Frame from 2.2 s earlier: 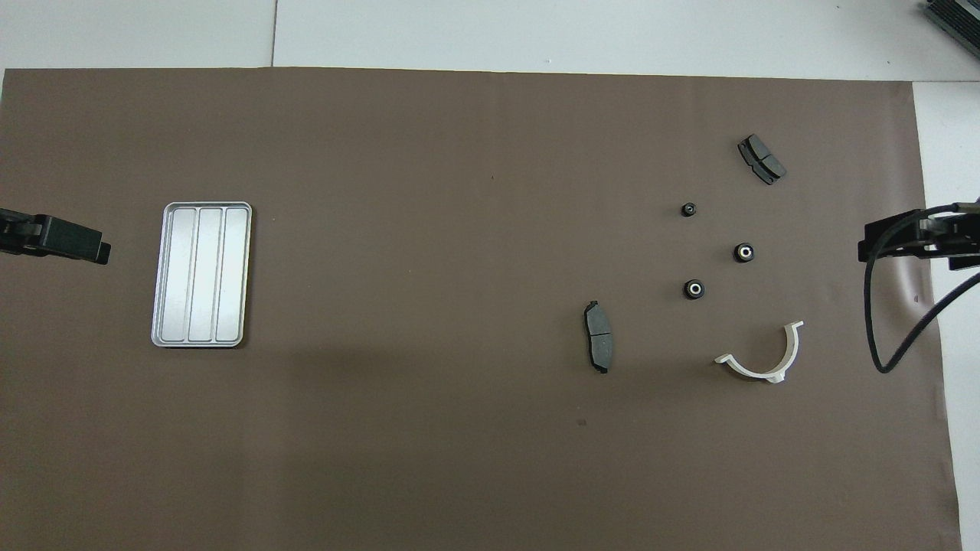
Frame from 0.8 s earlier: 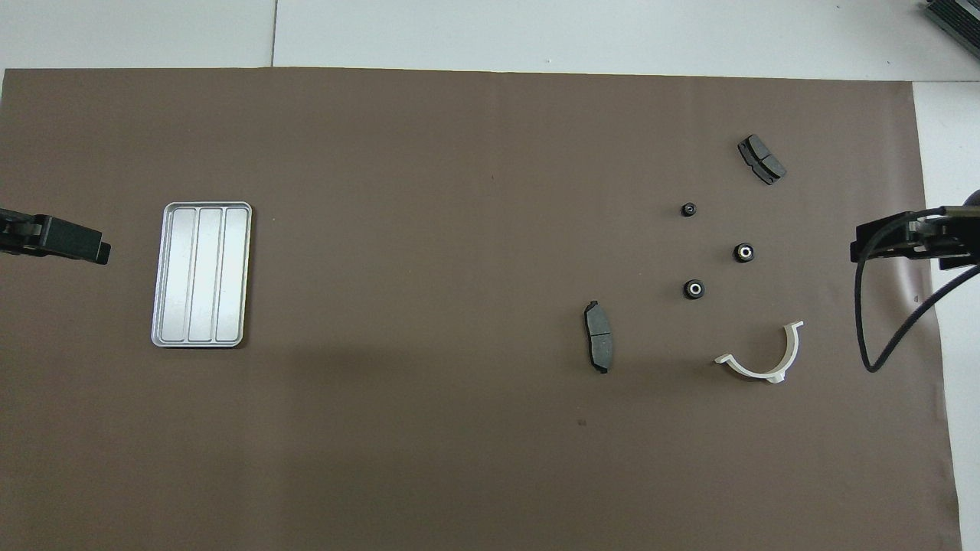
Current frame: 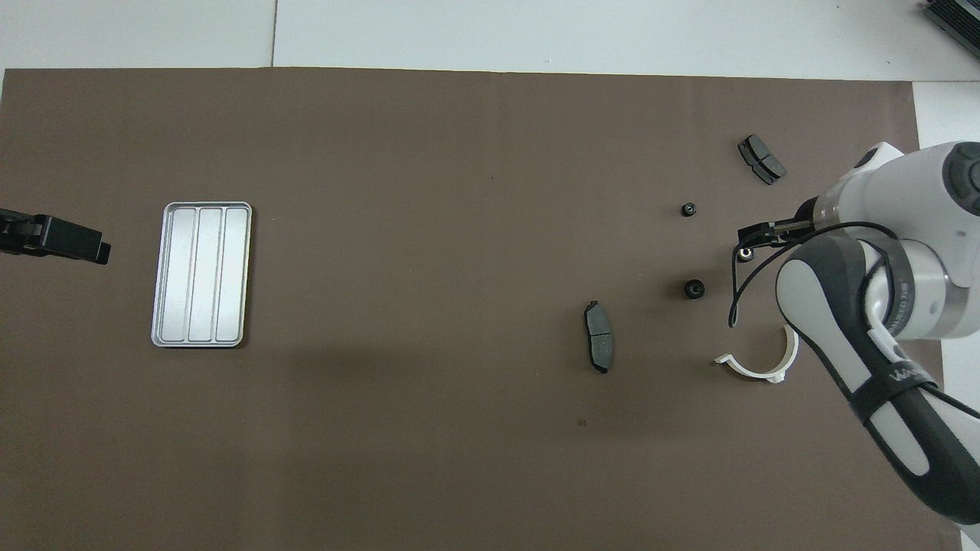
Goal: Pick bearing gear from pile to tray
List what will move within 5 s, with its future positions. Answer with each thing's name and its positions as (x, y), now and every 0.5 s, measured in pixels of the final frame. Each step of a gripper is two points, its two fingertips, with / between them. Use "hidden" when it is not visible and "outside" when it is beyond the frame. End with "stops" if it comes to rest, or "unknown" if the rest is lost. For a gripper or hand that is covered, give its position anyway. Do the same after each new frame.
black bearing gear: (744, 253) (744, 253) (744, 253) (744, 253) hidden hidden hidden hidden (479, 231) stops
robot's left gripper: (98, 252)/(16, 244) (98, 252)/(16, 244) (98, 252)/(16, 244) (98, 252)/(16, 244) (98, 252)/(16, 244) (98, 252)/(16, 244) (98, 252)/(16, 244) (98, 252)/(16, 244) (102, 257)/(20, 248) (193, 249)/(114, 231) (375, 241)/(311, 226)
robot's right gripper: (805, 235)/(747, 241) (783, 246)/(731, 253) (769, 248)/(731, 253) (758, 249)/(733, 252) (753, 244)/(734, 246) (682, 213)/(661, 211) (559, 210)/(539, 205) (495, 225)/(477, 219) (517, 221)/(467, 205) (665, 211)/(605, 204) (730, 244)/(680, 260)

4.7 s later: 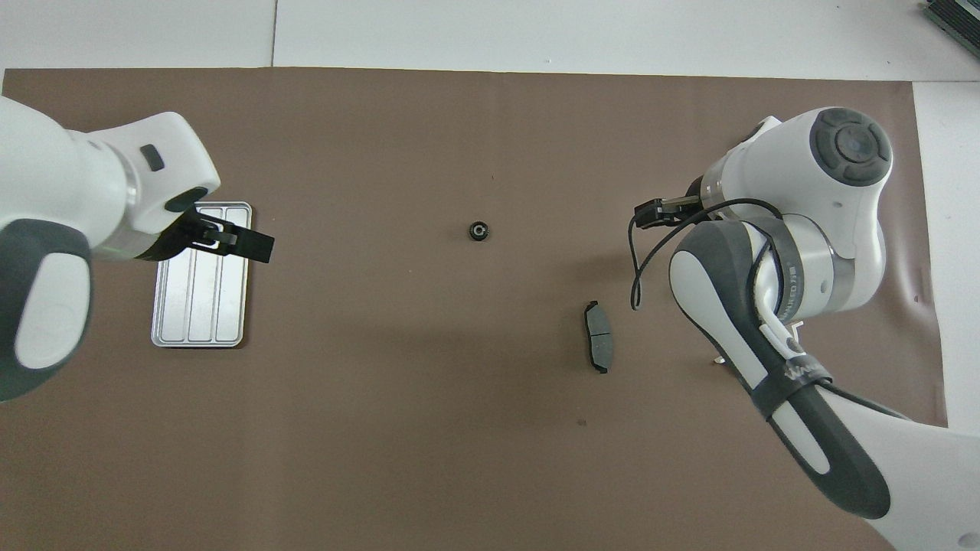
black bearing gear: hidden (694, 289) (694, 289) (694, 289) (693, 287) (693, 274) (694, 240) (686, 235) (683, 236) (676, 232) hidden
robot's left gripper: (262, 247)/(188, 229) (408, 244)/(347, 230) (465, 229)/(409, 222) (483, 215)/(428, 210) (491, 219)/(438, 213) (496, 229)/(444, 223) (503, 233)/(455, 226) (499, 231)/(458, 226) (493, 232)/(466, 228) (477, 230)/(458, 228) (383, 220)/(362, 217)
robot's right gripper: (704, 217)/(647, 222) (730, 257)/(682, 275) (723, 279)/(678, 297) (711, 290)/(685, 300) (706, 295)/(691, 300) (704, 287)/(689, 292) (706, 250)/(689, 249) (691, 249)/(673, 249) (691, 249)/(673, 248) (687, 249)/(669, 248) (627, 237)/(609, 235)

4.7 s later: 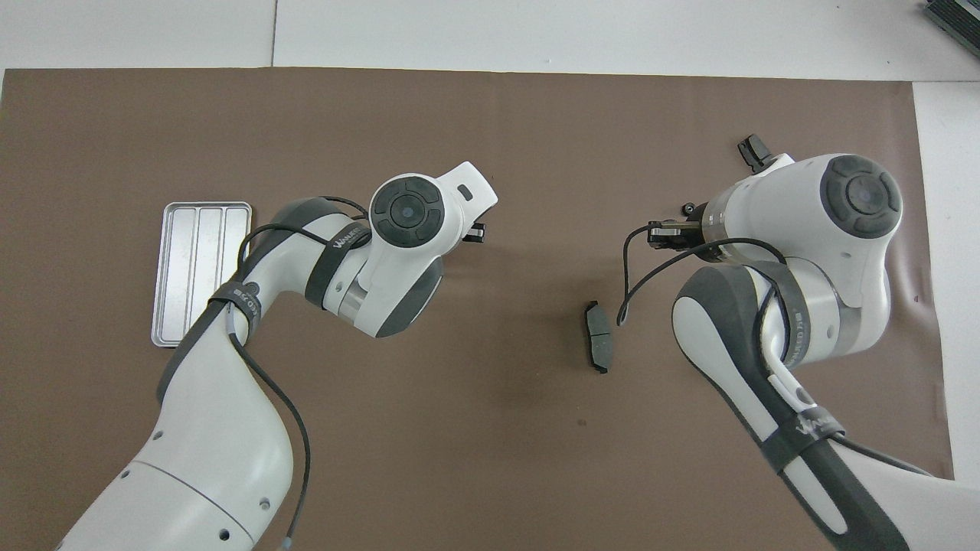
black bearing gear: (671, 230) hidden hidden hidden (467, 217) (467, 217) (467, 217) (467, 217) (467, 217) hidden hidden
robot's left gripper: (449, 229)/(430, 227) (288, 221)/(266, 218) (197, 257)/(175, 259) (188, 286)/(167, 289) (201, 270)/(148, 276) (278, 226)/(217, 219) (396, 209)/(341, 199) (449, 181)/(397, 177) (474, 191)/(426, 190) (493, 204)/(448, 203) (484, 211)/(452, 210)
robot's right gripper: (676, 242)/(658, 241) (560, 237)/(542, 234) (471, 227)/(455, 223) (478, 224)/(443, 214) (620, 178)/(563, 167) (726, 181)/(672, 191) (716, 195)/(670, 213) (702, 209)/(678, 218) (698, 211)/(686, 216) (699, 208)/(687, 210) (684, 210)/(671, 208)

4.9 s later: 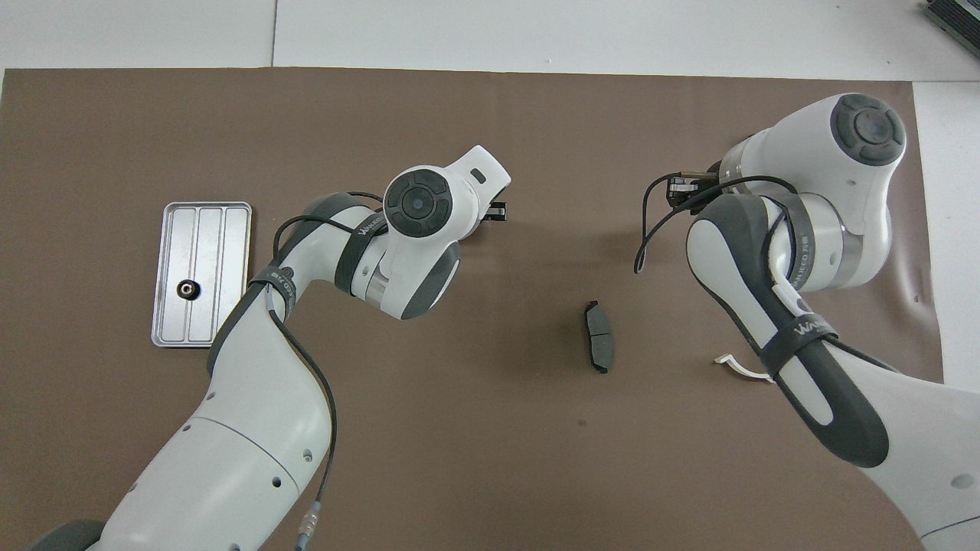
black bearing gear: hidden hidden hidden (259, 237) (194, 234) (191, 231) (191, 231) hidden (191, 231) stops
robot's left gripper: (486, 209)/(451, 209) (470, 217)/(451, 217) (405, 211)/(385, 212) (265, 235)/(243, 237) (201, 227)/(181, 230) (204, 218)/(166, 223) (229, 201)/(171, 203) (360, 206)/(302, 201) (453, 205)/(398, 203) (472, 209)/(418, 205) (479, 228)/(433, 224)
robot's right gripper: (692, 207)/(679, 205) (649, 217)/(635, 216) (609, 215)/(595, 213) (492, 221)/(479, 217) (465, 232)/(441, 225) (564, 201)/(509, 183) (731, 182)/(667, 174) (871, 217)/(802, 210) (949, 259)/(871, 251) (923, 279)/(843, 277) (924, 281)/(844, 277)

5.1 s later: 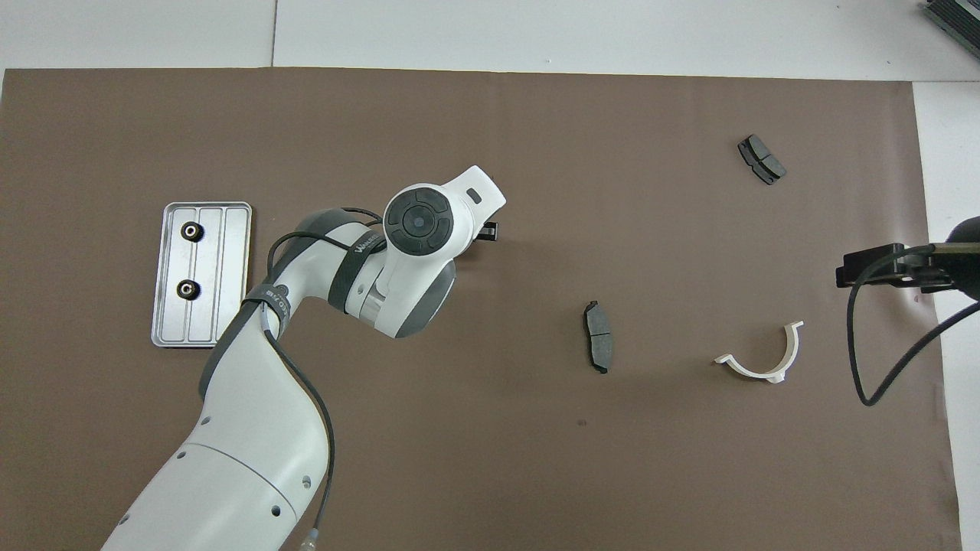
robot's left gripper: (480, 228)/(433, 225) (475, 224)/(437, 221) (459, 223)/(446, 223) (430, 224)/(416, 224) (308, 252)/(293, 252) (225, 265)/(210, 266) (220, 274)/(199, 275) (221, 259)/(163, 256) (161, 216)/(89, 209) (90, 233)/(8, 224) (87, 237)/(4, 229)

